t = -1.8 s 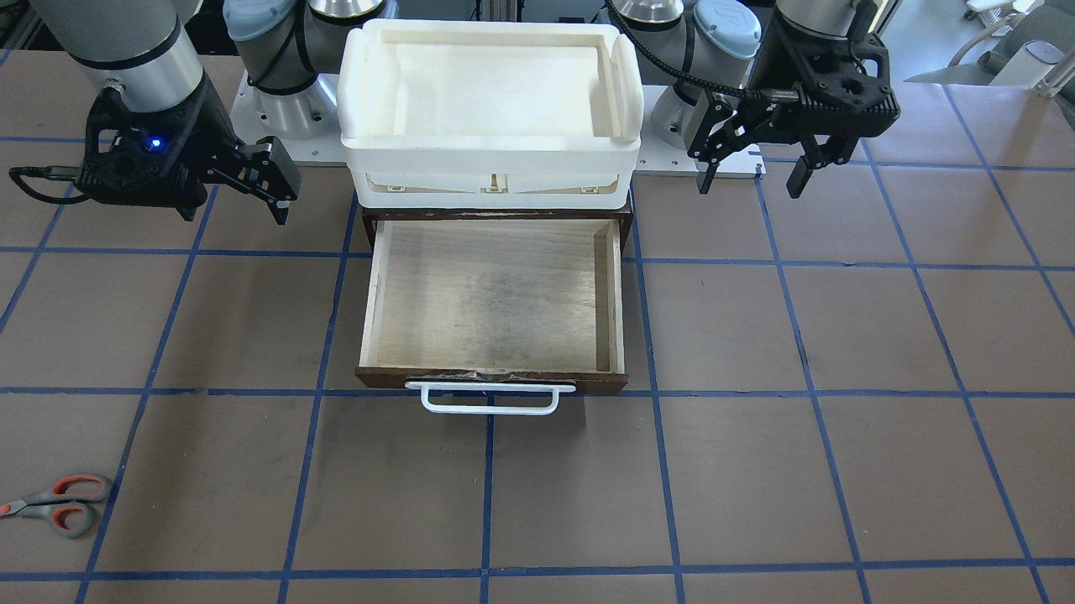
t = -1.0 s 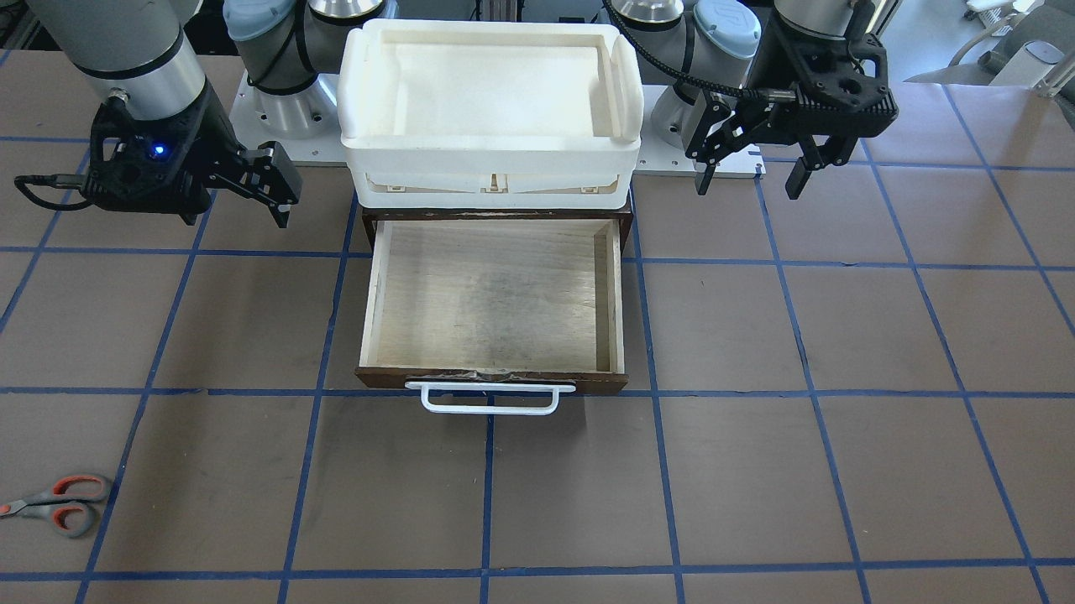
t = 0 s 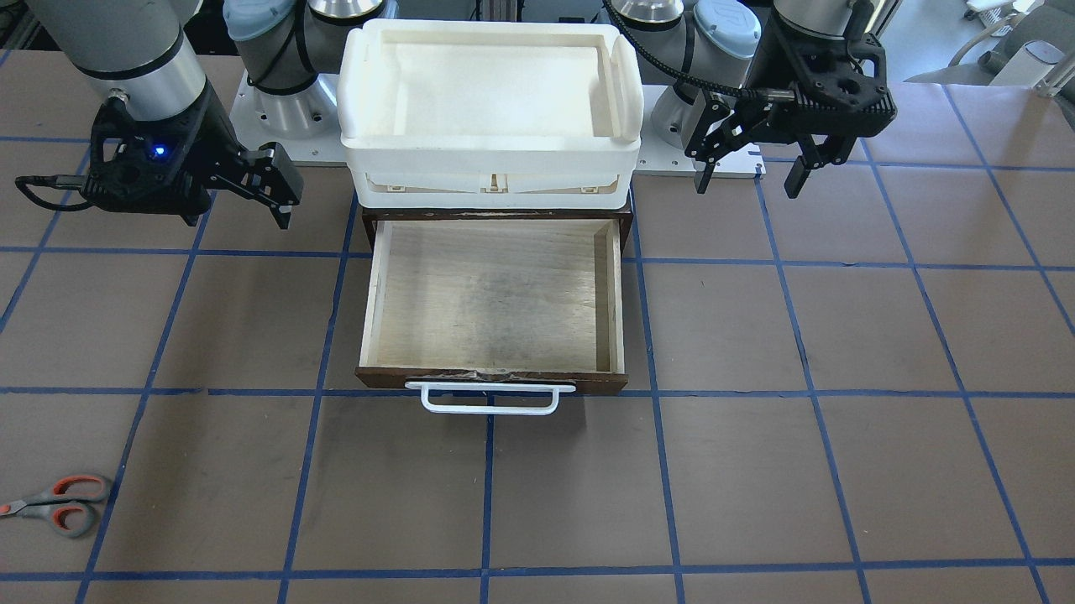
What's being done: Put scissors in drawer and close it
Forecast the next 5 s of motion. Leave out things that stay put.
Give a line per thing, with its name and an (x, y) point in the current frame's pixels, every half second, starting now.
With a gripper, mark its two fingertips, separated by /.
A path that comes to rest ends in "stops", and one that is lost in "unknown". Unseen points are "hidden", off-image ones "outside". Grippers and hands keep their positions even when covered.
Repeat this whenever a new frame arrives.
left gripper: (191, 225)/(286, 228) (130, 249)/(226, 236) (72, 276)/(168, 248) (53, 346)/(134, 294) (35, 409)/(101, 338) (27, 443)/(73, 371) (18, 477)/(45, 405) (15, 502)/(32, 432) (18, 519)/(35, 451) (21, 536)/(38, 471) (18, 530)/(33, 482)

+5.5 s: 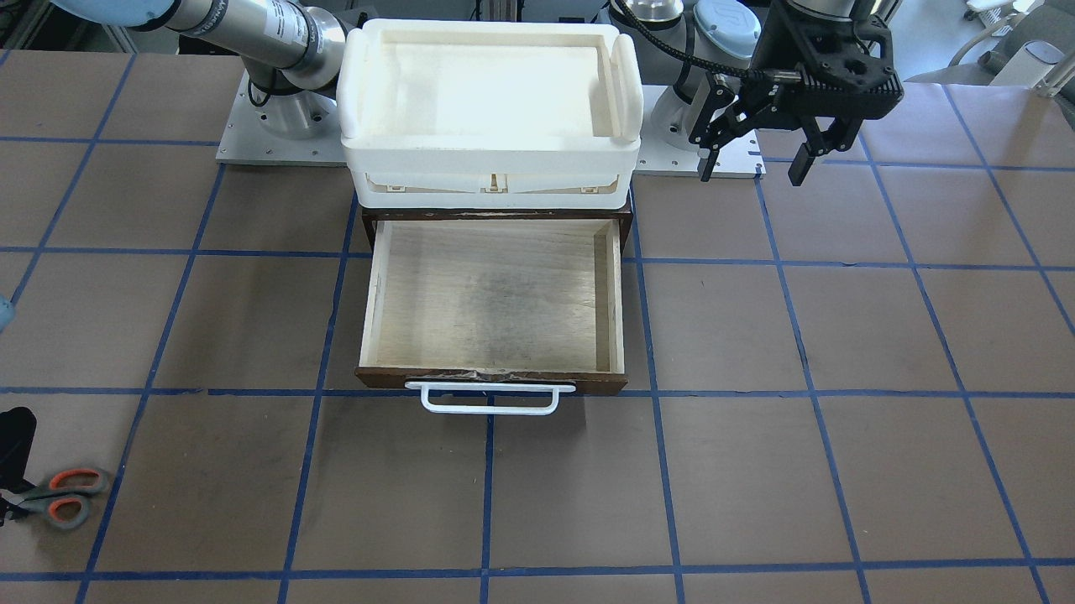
orange and grey scissors: (35, 500) (37, 465) (39, 430) (117, 391) (259, 347) (374, 317) (443, 310) (490, 308) (502, 317) (502, 336) (502, 336)
left gripper: (13, 517)/(27, 490) (15, 482)/(27, 455) (16, 447)/(27, 420) (91, 406)/(100, 382) (226, 361)/(234, 341) (343, 331)/(349, 314) (426, 326)/(429, 308) (483, 324)/(485, 306) (490, 328)/(494, 310) (464, 339)/(475, 319) (352, 335)/(415, 304)
right gripper: (704, 180)/(795, 185) (704, 180)/(795, 185) (704, 180)/(795, 185) (704, 180)/(795, 185) (704, 180)/(795, 185) (704, 180)/(795, 185) (704, 180)/(795, 185) (704, 180)/(795, 185) (704, 180)/(795, 185) (705, 183)/(798, 186) (683, 232)/(774, 236)

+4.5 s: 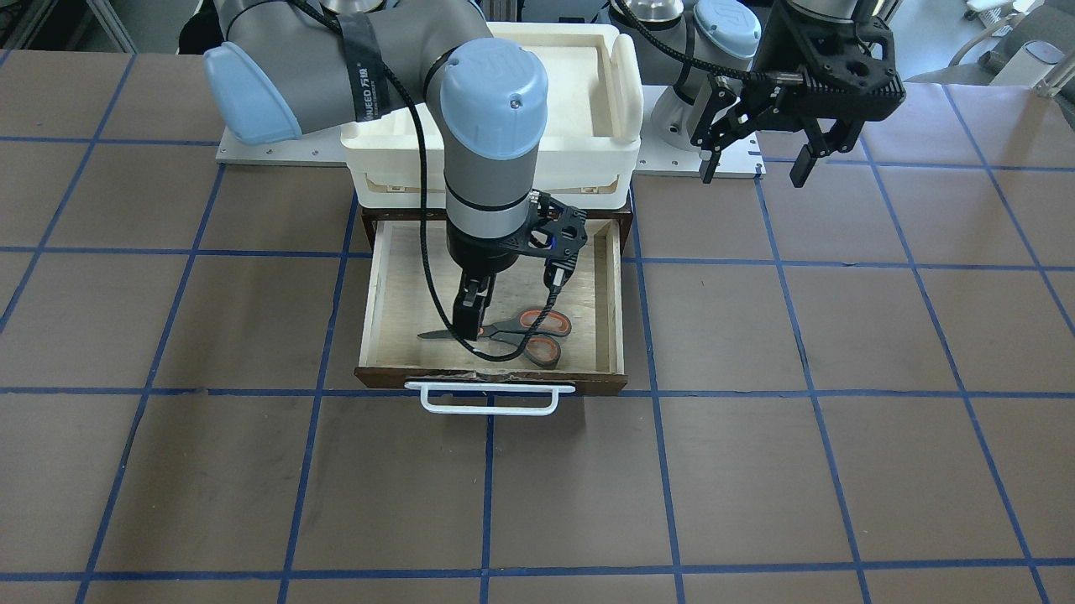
left gripper: (464, 339)/(475, 319) (352, 335)/(415, 304) (258, 315)/(355, 284) (198, 268)/(296, 252) (169, 247)/(268, 239) (150, 246)/(250, 240) (130, 249)/(232, 245) (126, 250)/(228, 246) (127, 250)/(230, 245) (128, 247)/(230, 243) (128, 238)/(229, 235)
right gripper: (705, 183)/(798, 186) (683, 232)/(774, 236) (638, 288)/(729, 292) (554, 356)/(646, 358) (501, 407)/(596, 407) (474, 438)/(571, 438) (455, 462)/(553, 462) (448, 467)/(544, 467) (446, 465)/(540, 465) (446, 462)/(539, 462) (446, 456)/(539, 456)

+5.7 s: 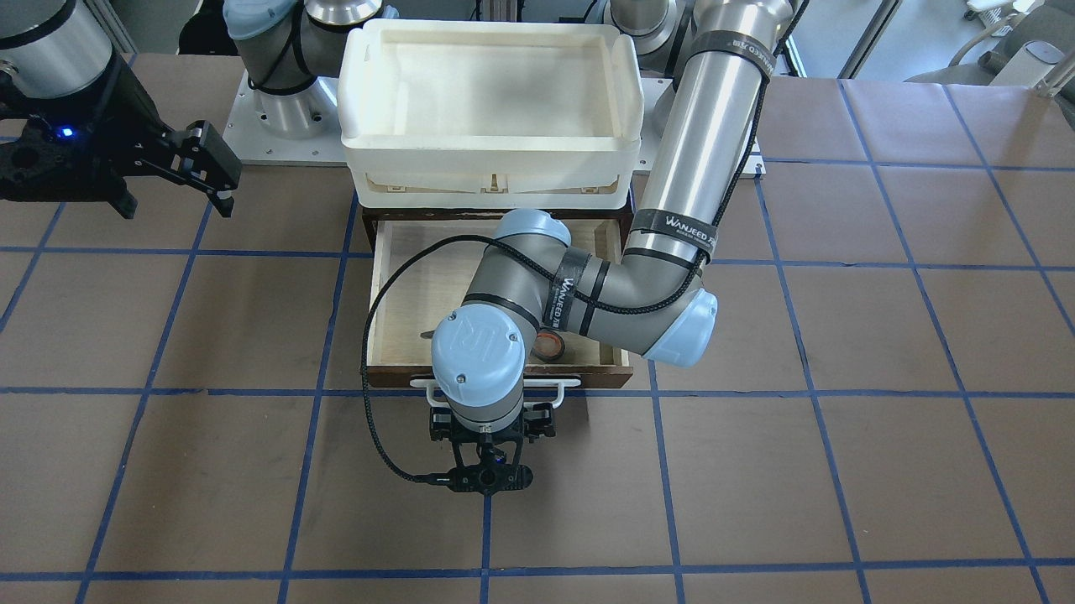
orange and grey scissors: (506, 331) (507, 313) (508, 296) (509, 279) hidden hidden hidden hidden hidden hidden hidden
wooden drawer with white handle: (497, 302) (498, 287) (499, 272) (501, 257) (500, 237) (499, 223) (498, 219) stops
left gripper: (128, 216)/(227, 215) (134, 207)/(233, 205) (140, 199)/(240, 196) (146, 190)/(247, 186) (157, 190)/(256, 187) (165, 189)/(263, 188) stops
right gripper: (445, 445)/(539, 445) (448, 418)/(543, 418) (451, 391)/(547, 391) (454, 364)/(551, 364) (450, 330)/(547, 330) (451, 307)/(547, 307) (459, 301)/(556, 301) (467, 295)/(564, 295) (494, 276)/(590, 276) (555, 232)/(648, 233) (596, 218)/(690, 220)

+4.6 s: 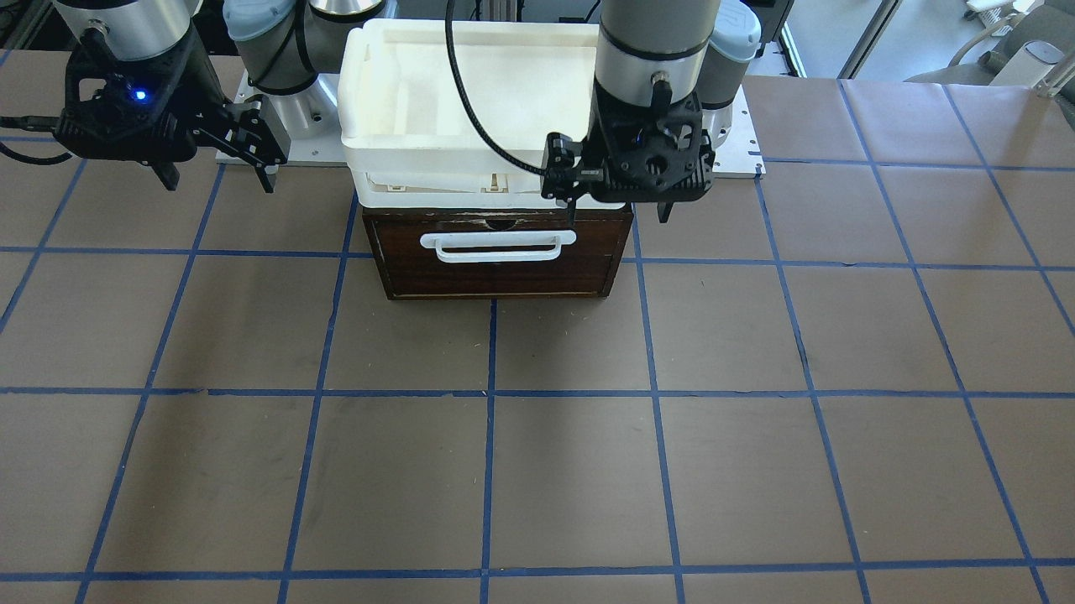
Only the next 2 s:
right gripper: (571, 220)/(663, 221) (606, 218)/(700, 220) (640, 215)/(736, 218) (650, 210)/(745, 213) (655, 204)/(749, 207)

